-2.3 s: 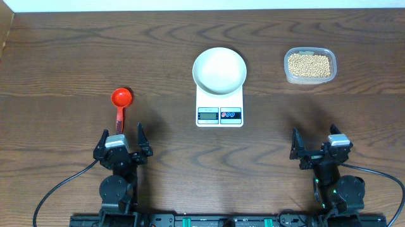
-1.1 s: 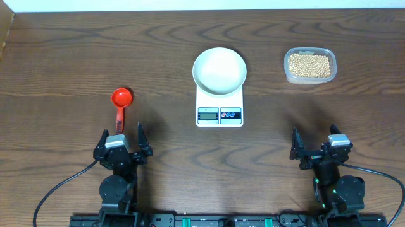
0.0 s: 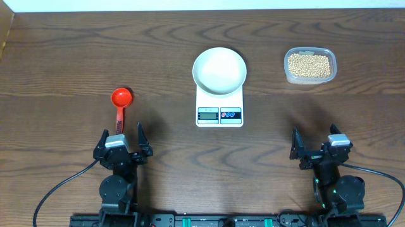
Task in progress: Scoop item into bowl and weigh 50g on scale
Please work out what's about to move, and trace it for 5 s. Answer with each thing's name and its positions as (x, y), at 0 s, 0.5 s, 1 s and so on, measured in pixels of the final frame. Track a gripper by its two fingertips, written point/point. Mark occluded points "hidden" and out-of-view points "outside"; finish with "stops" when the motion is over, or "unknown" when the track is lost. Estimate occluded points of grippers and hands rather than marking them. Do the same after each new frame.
robot's left gripper: (108, 131)/(139, 126) (108, 131)/(139, 126) (108, 131)/(138, 125) (106, 129)/(137, 123) (107, 107)/(140, 103) (101, 82)/(135, 79) (115, 75)/(144, 69) (90, 93)/(115, 82) (95, 100)/(116, 93) (106, 101)/(119, 96) (111, 99)/(121, 96)

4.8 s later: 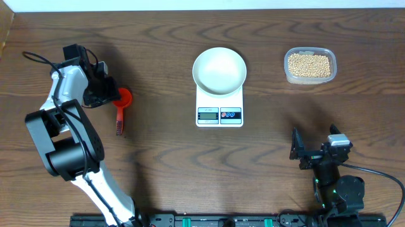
red measuring scoop: (121, 107) (123, 107) (125, 103) (128, 98) (122, 55) (144, 30) (166, 19) (180, 15) (194, 15) (205, 13) (210, 11)
robot's left gripper: (108, 100)/(119, 97) (115, 99)/(124, 97) (118, 99)/(121, 98) (119, 95)/(120, 95) (112, 53)/(113, 52) (135, 31)/(135, 30) (158, 13)/(158, 12) (173, 13)/(173, 12) (178, 7)/(178, 6) (199, 11)/(199, 10) (199, 10)/(199, 9)
robot's right gripper: (295, 129)/(329, 126) (295, 129)/(329, 126) (295, 129)/(329, 126) (295, 129)/(329, 126) (295, 129)/(329, 126) (298, 126)/(334, 123) (291, 126)/(326, 118) (285, 97)/(319, 83) (279, 57)/(304, 41) (252, 40)/(271, 22) (241, 31)/(259, 18)

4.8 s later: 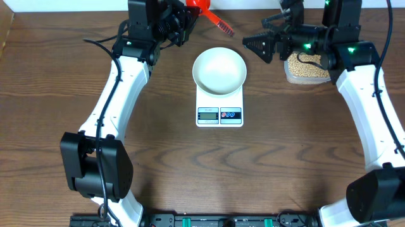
red measuring scoop: (207, 12) (214, 10) (220, 10) (222, 13) (223, 16) (223, 17) (223, 17) (223, 17) (223, 17) (223, 17) (228, 16)
robot's left gripper: (198, 10)/(198, 9) (205, 12)/(205, 11) (216, 18)/(215, 17) (217, 21)/(217, 20) (219, 24)/(219, 23) (219, 24)/(219, 23) (217, 24)/(217, 23) (217, 24)/(217, 23) (218, 25)/(218, 24) (218, 25)/(218, 24) (218, 39)/(217, 8)
robot's right gripper: (243, 40)/(261, 23) (235, 21)/(250, 15) (238, 16)/(245, 14) (236, 20)/(241, 19) (236, 25)/(239, 24) (235, 28)/(237, 27) (237, 27)/(239, 27) (237, 28)/(239, 28) (237, 28)/(239, 28) (238, 28)/(238, 28) (245, 24)/(245, 24)

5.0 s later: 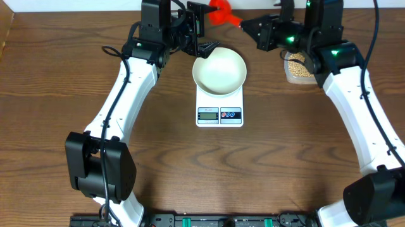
red measuring scoop: (228, 16) (283, 11) (306, 15) (314, 22) (318, 28) (319, 33) (319, 35) stops
robot's left gripper: (218, 39)/(217, 8) (203, 35)/(217, 14) (190, 59)/(192, 58) (196, 81)/(198, 80) (210, 107)/(211, 107) (218, 115)/(219, 115) (222, 111)/(223, 111) (225, 115)/(226, 115) (224, 112)/(224, 112) stops
robot's right gripper: (245, 24)/(245, 24) (293, 18)/(293, 18) (317, 22)/(317, 22) (321, 27)/(321, 27) (325, 35)/(325, 35) (323, 41)/(323, 41) stops

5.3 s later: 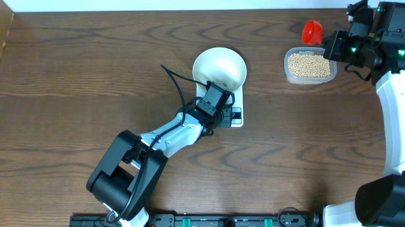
red measuring scoop: (319, 37) (319, 37) (319, 37) (319, 38) (318, 38) (318, 38) (318, 38) (318, 38) (318, 38) (323, 31) (330, 23)
robot's left gripper: (222, 113)/(223, 113) (224, 113)/(225, 113) (223, 114)/(224, 114) (223, 114)/(224, 115) (223, 115)/(224, 115) (222, 115)/(223, 115) (222, 115)/(223, 115) (220, 116)/(221, 116) (226, 106)/(226, 106) (131, 74)/(132, 74) (91, 65)/(98, 57)
robot's right gripper: (324, 42)/(324, 42) (324, 43)/(324, 43) (324, 43)/(324, 43) (324, 43)/(324, 43) (324, 44)/(324, 44) (324, 44)/(324, 44) (324, 44)/(324, 44) (324, 44)/(324, 44) (324, 44)/(324, 44) (326, 37)/(326, 37) (335, 29)/(335, 29)

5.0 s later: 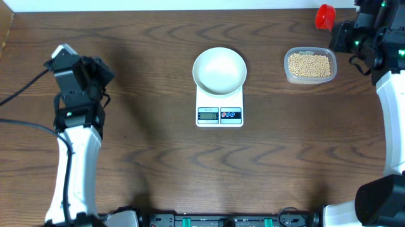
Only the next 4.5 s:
red measuring scoop: (330, 23) (332, 30) (331, 35) (330, 37) (330, 37) (330, 38) (330, 40) (334, 44) (330, 53) (326, 62)
robot's left gripper: (91, 65)/(98, 57) (118, 54)/(121, 51) (178, 93)/(181, 93) (177, 99)/(178, 99) (177, 105)/(178, 106) (182, 110)/(186, 112) (172, 104)/(197, 119) stops
robot's right gripper: (335, 29)/(335, 29) (335, 36)/(335, 36) (333, 43)/(333, 43) (334, 43)/(334, 43) (334, 43)/(334, 43) (333, 43)/(333, 43) (332, 47)/(332, 47) (336, 53)/(336, 53) (330, 58)/(330, 58) (326, 69)/(326, 69)

